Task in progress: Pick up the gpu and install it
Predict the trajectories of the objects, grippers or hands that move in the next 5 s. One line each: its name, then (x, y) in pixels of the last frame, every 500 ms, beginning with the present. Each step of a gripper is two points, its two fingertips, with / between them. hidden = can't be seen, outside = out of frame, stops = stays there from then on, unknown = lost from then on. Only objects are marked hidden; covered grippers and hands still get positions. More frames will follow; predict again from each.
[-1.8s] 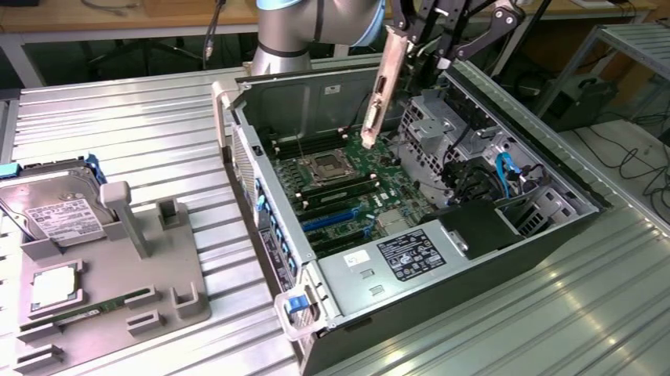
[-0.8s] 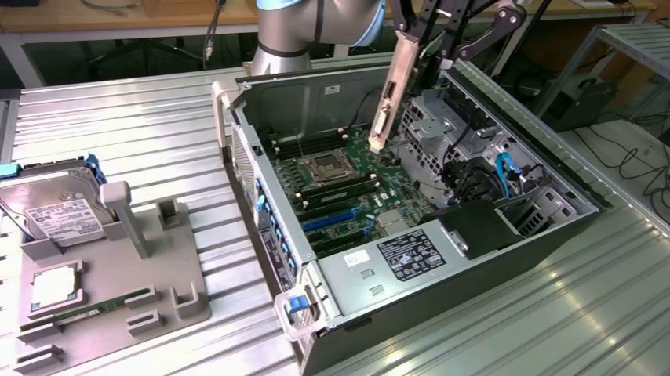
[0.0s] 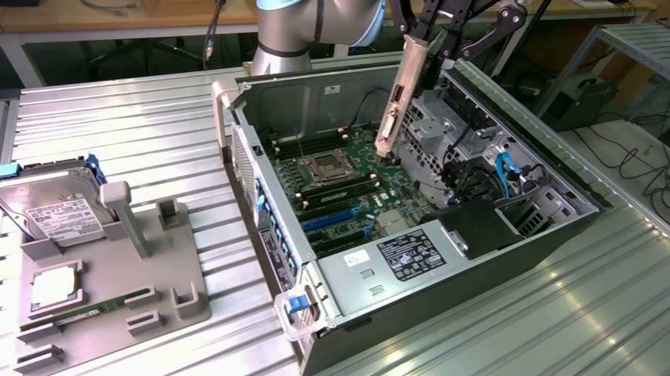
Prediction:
green GPU card with metal bracket: (409, 91) (413, 92) (416, 93) (418, 95) (421, 96) (423, 97) (426, 99) (430, 100) (434, 102) (437, 103) (439, 105)

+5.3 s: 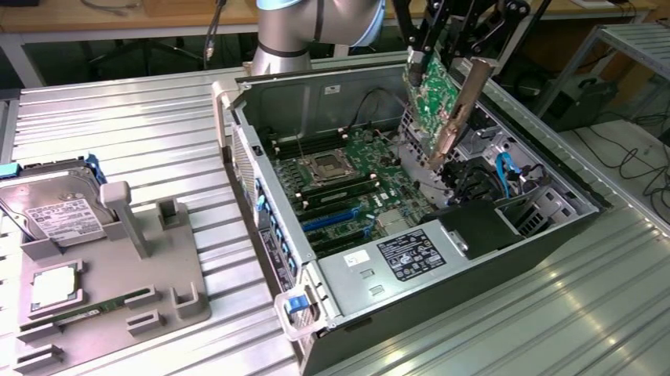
green GPU card with metal bracket: (441, 106) (436, 106) (430, 106) (423, 108) (414, 110) (407, 112) (400, 113) (395, 114) (389, 114) (385, 113) (380, 113)
gripper: (416, 84)/(432, 86) (415, 85)/(431, 87) (413, 88)/(429, 91) (411, 90)/(427, 94) (409, 93)/(424, 99) (407, 96)/(422, 102) (405, 99)/(420, 106) (404, 101)/(418, 108) (403, 103)/(416, 110) stops

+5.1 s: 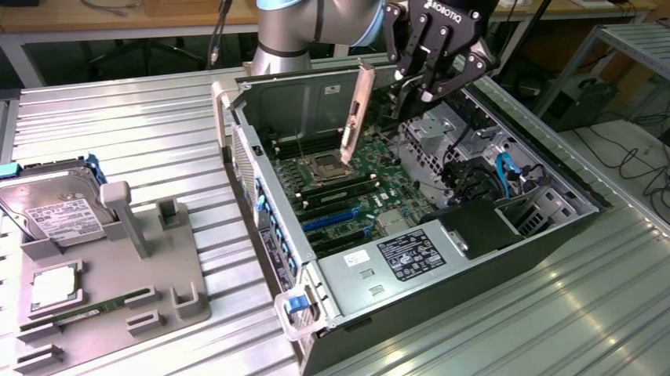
green GPU card with metal bracket: (379, 113) (376, 113) (373, 114) (372, 115) (370, 117) (369, 120) (368, 122) (368, 124) stops
gripper: (401, 105)/(413, 114) (401, 106)/(411, 115) (400, 108)/(410, 117) (399, 109)/(409, 119) (399, 111)/(408, 121) (397, 116)/(406, 125) (396, 118)/(405, 128) (396, 119)/(404, 129) stops

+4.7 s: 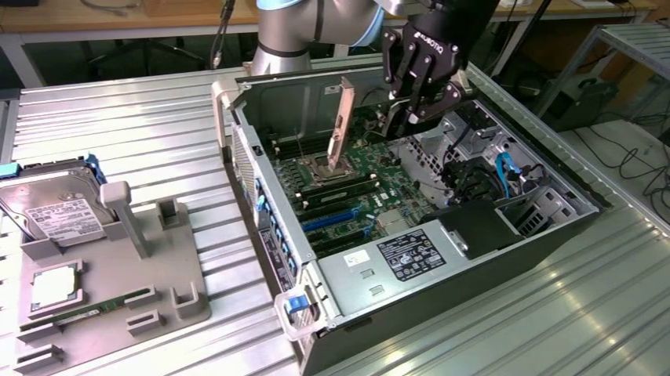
green GPU card with metal bracket: (366, 127) (366, 129) (365, 130) (365, 133) (364, 136) (363, 139) (363, 144) (362, 148) (362, 149) stops
gripper: (394, 124)/(403, 133) (394, 124)/(402, 133) (393, 126)/(401, 135) (391, 130)/(399, 139) (390, 132)/(398, 142) (389, 136)/(396, 146) (387, 141)/(395, 150) (388, 143)/(395, 152) stops

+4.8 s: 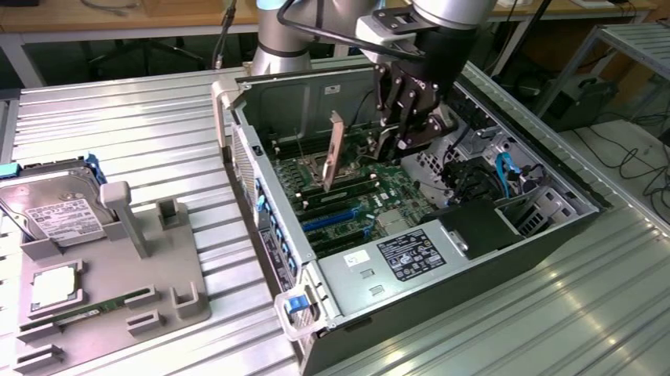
green GPU card with metal bracket: (361, 153) (360, 154) (359, 156) (358, 158) (358, 160) (357, 161) (357, 163) (356, 165) (356, 167) stops
gripper: (386, 147)/(394, 156) (385, 149)/(393, 158) (385, 150)/(392, 160) (384, 153)/(391, 162) (383, 155)/(390, 164) (383, 156)/(389, 165) (382, 157)/(389, 166) (382, 158)/(388, 168) (381, 163)/(387, 172) stops

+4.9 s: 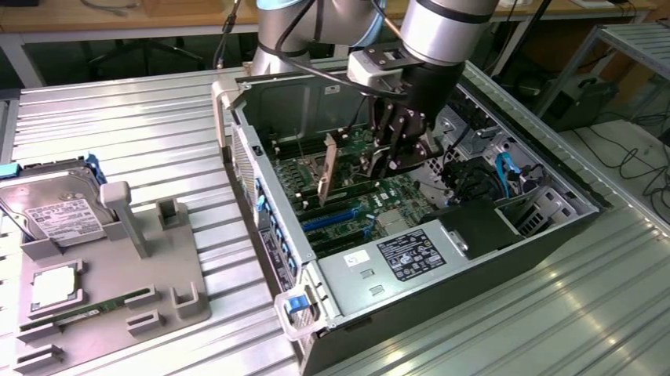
green GPU card with metal bracket: (355, 170) (354, 172) (352, 175) (348, 181) (345, 183) (340, 185) (336, 187) (333, 190) (332, 193) stops
gripper: (379, 165)/(386, 174) (379, 166)/(385, 175) (375, 173)/(381, 182) (372, 177)/(378, 186) (370, 178)/(375, 188) (363, 182)/(368, 191) (359, 182)/(364, 191) (355, 186)/(360, 195) (354, 189)/(359, 198) stops

